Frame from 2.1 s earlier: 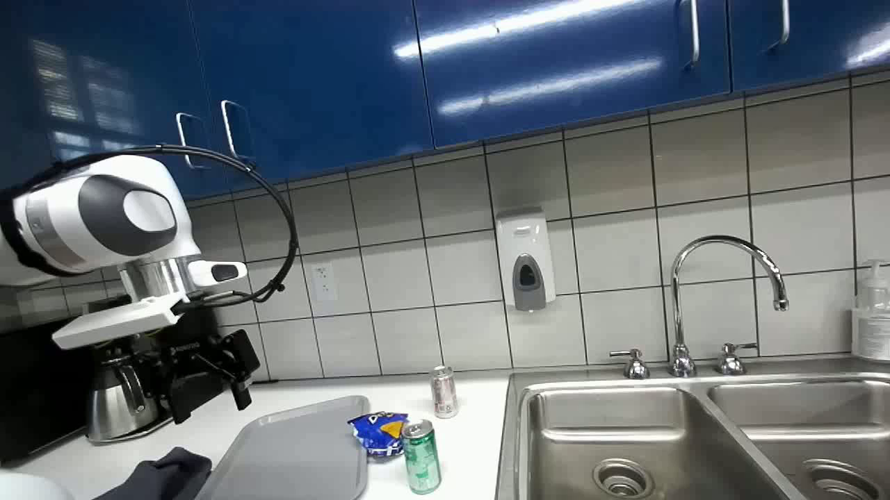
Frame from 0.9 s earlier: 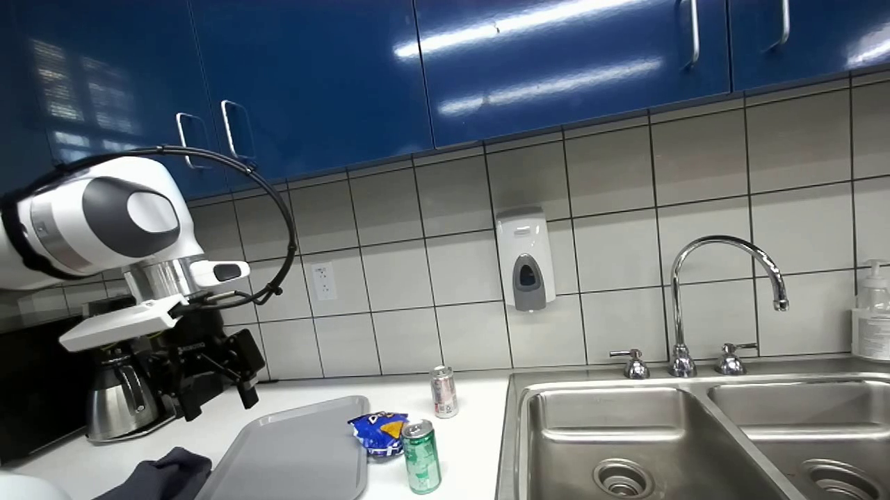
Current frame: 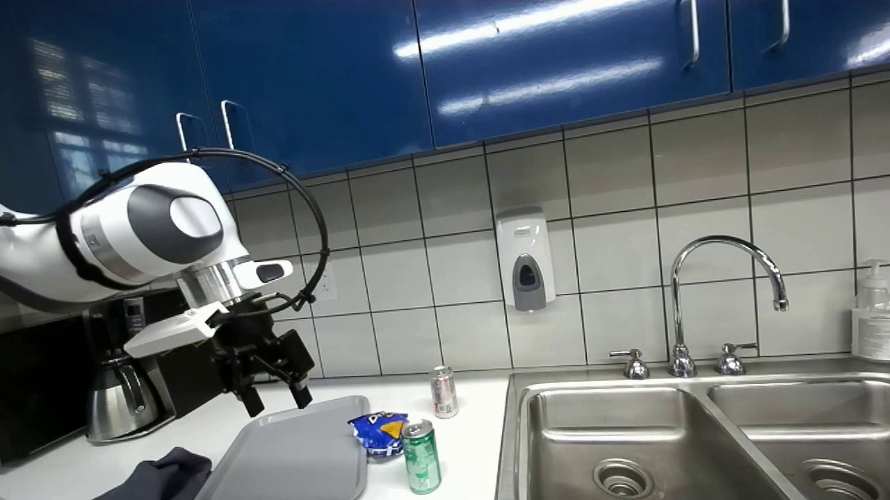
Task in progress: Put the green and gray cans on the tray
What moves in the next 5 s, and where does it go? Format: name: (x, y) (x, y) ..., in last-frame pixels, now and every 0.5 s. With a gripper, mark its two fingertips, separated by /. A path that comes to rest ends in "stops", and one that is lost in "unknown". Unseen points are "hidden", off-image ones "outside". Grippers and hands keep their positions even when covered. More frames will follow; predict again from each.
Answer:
green soda can: (421, 457) (421, 457) (421, 457) (421, 457) (421, 457) (421, 457) (421, 457) (421, 457) (422, 455) (422, 450) (409, 430)
gripper: (306, 403)/(260, 413) (344, 403)/(299, 412) (382, 417)/(337, 423) (410, 420)/(366, 424) (429, 429)/(386, 430) (429, 435)/(387, 434) (434, 444)/(393, 442) (439, 452)/(398, 450) (439, 457)/(411, 455) (440, 450)/(412, 448) (427, 430)/(400, 429)

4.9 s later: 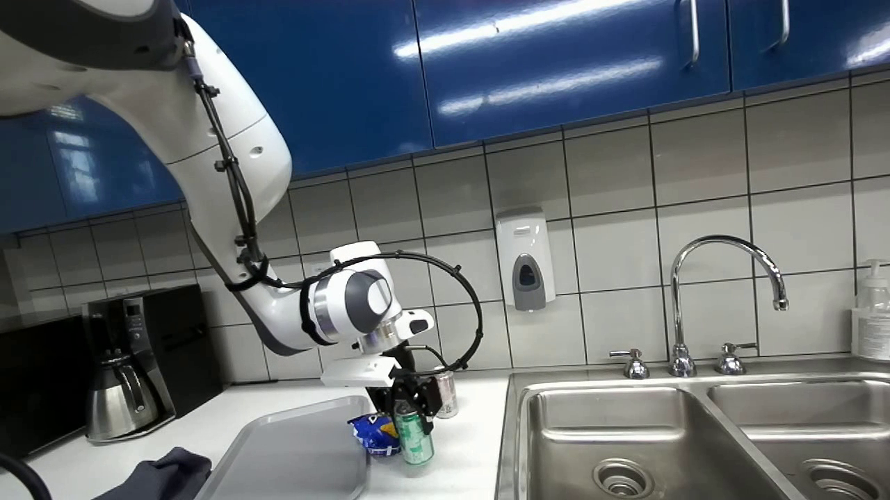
green soda can: (413, 432) (383, 418) (350, 417) (316, 418) (289, 426) (271, 441) (273, 453) (281, 464) stops
gripper: (430, 432)/(403, 432) (402, 417)/(375, 418) (367, 410)/(340, 413) (334, 411)/(305, 416) (304, 420)/(274, 427) (291, 437)/(260, 444) (291, 444)/(259, 451) (297, 439)/(251, 449) (303, 428)/(258, 437) (320, 406)/(276, 414) (349, 403)/(308, 408)

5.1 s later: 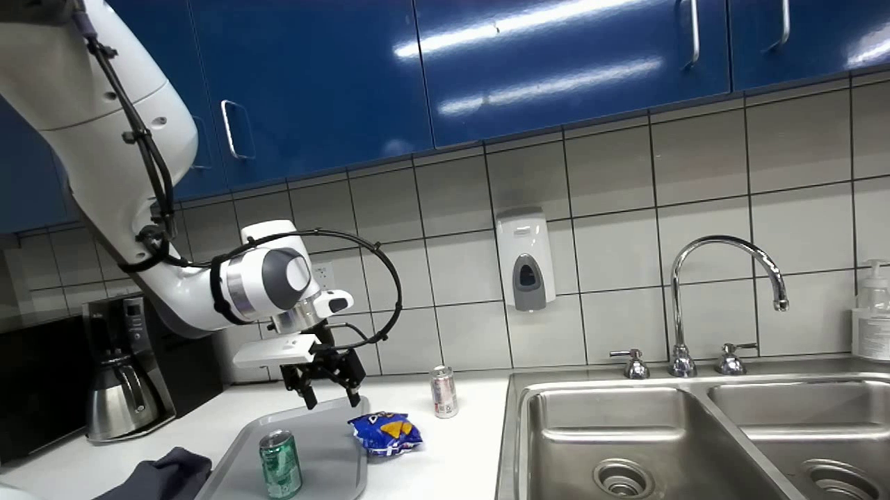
gripper: (354, 403)/(313, 407) (391, 407)/(350, 408) (394, 408)/(354, 409) (391, 410)/(351, 412) (398, 412)/(360, 413) (416, 410)/(380, 409) (427, 404)/(393, 402) (438, 403)/(404, 399) (448, 397)/(415, 394) (453, 393)/(421, 391) (459, 394)/(426, 392)

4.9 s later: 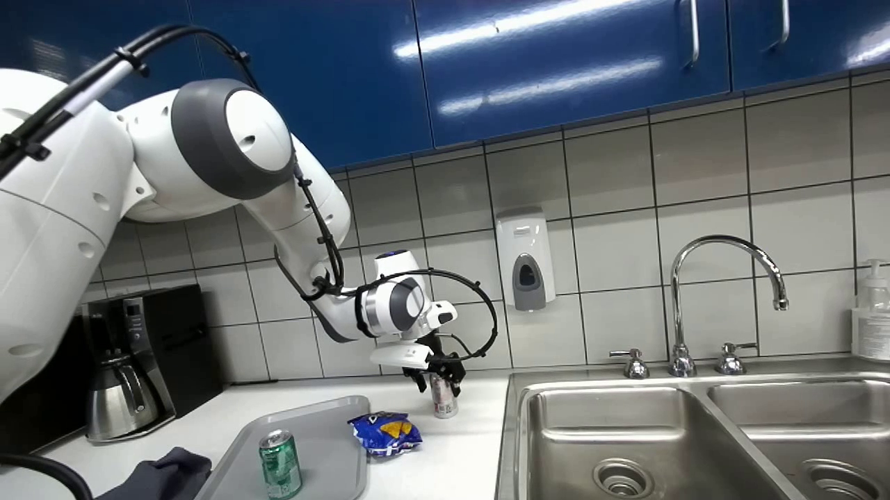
gray soda can: (444, 392) (444, 392) (444, 392) (443, 391) (442, 390) (437, 384) (427, 377) (417, 370) (404, 366) (390, 368) (381, 372)
gripper: (457, 394)/(425, 392) (461, 392)/(429, 390) (458, 393)/(435, 393) (457, 393)/(435, 393) (456, 391)/(433, 391) (453, 383)/(431, 384) (440, 379)/(418, 380) (430, 371)/(408, 372) (418, 364)/(396, 367) (404, 368)/(381, 371) (395, 370)/(371, 374)

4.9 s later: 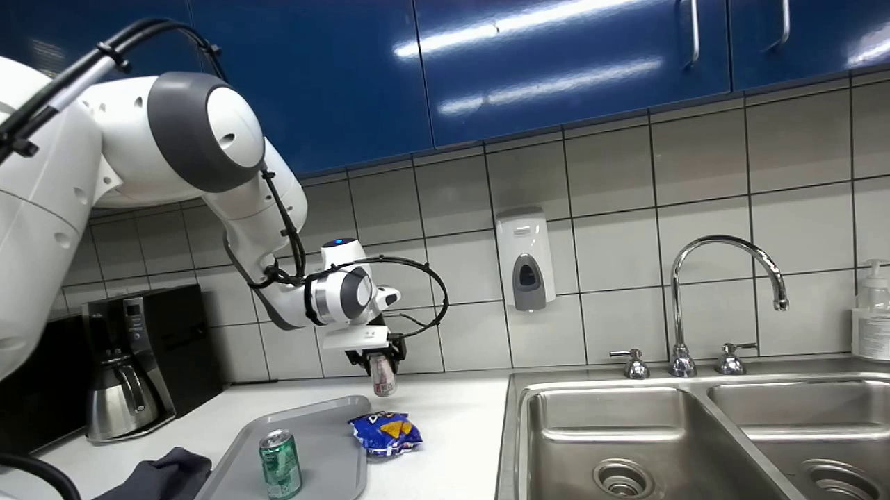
gray soda can: (382, 372) (371, 368) (355, 383) (342, 398) (330, 409) (326, 417) stops
gripper: (396, 372)/(373, 375) (385, 366)/(361, 370) (369, 381)/(344, 386) (358, 394)/(331, 400) (345, 404)/(318, 412) (341, 412)/(314, 420) (346, 408)/(307, 421) (348, 405)/(308, 418) (349, 394)/(310, 407) (345, 382)/(307, 395) (338, 371)/(299, 385)

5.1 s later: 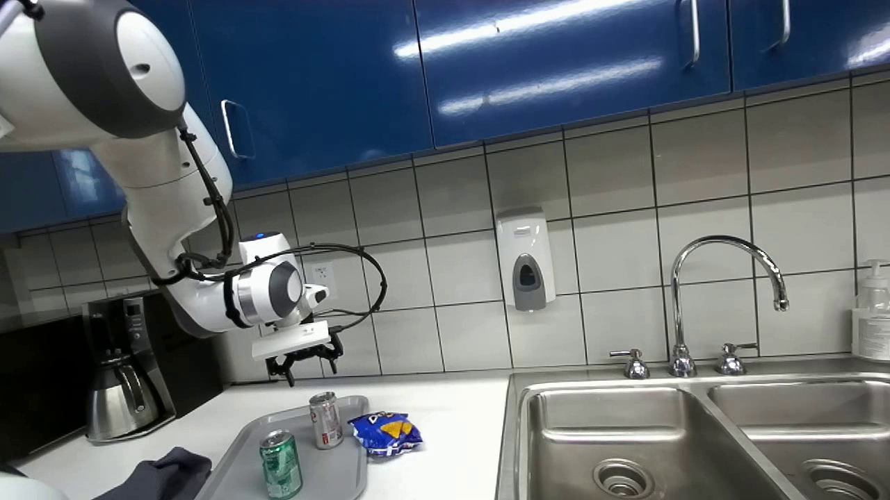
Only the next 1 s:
gripper: (334, 371)/(295, 384) (320, 370)/(279, 384) (312, 367)/(269, 381)

